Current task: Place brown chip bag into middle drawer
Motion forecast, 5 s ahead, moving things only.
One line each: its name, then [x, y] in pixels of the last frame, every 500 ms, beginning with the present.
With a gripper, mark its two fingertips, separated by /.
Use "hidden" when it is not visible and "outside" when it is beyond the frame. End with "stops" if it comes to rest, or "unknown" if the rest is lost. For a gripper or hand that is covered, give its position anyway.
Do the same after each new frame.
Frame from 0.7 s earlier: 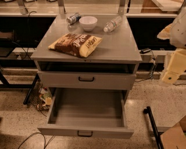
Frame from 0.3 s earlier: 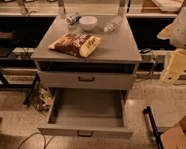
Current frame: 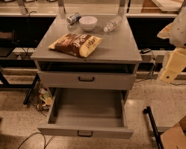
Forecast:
brown chip bag: [76, 45] [76, 45] [76, 45] [76, 45] [76, 45] [76, 45] [76, 45] [75, 44] [72, 42] [68, 38] [66, 36]
robot gripper: [161, 83]/[158, 36] [133, 60]/[139, 22] [114, 51]/[124, 19] [99, 50]/[111, 20] [85, 49]/[97, 22] [80, 50]/[91, 26] [77, 50]/[87, 29] [74, 49]/[84, 30] [74, 43]/[80, 31] [73, 36]/[78, 30] [73, 33]/[78, 27]

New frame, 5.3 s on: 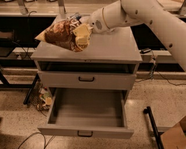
brown chip bag: [65, 35] [62, 43] [63, 58] [66, 73] [71, 86] [78, 98] [84, 111] [85, 110] [90, 108] [94, 106] [97, 104]
robot gripper: [72, 33]/[77, 27] [71, 39]/[76, 33] [71, 55]/[76, 48] [73, 70]/[77, 63] [77, 83]/[81, 77] [82, 96]/[86, 90] [88, 109]/[91, 103] [89, 108]/[92, 103] [93, 107]/[96, 102] [97, 105]/[100, 100] [99, 103]/[102, 99]

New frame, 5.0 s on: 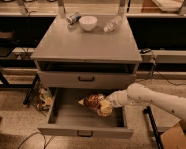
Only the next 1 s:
brown chip bag: [97, 104] [99, 107] [103, 113]
robot gripper: [99, 103]/[102, 99] [98, 105]/[102, 98] [95, 110]/[103, 97]

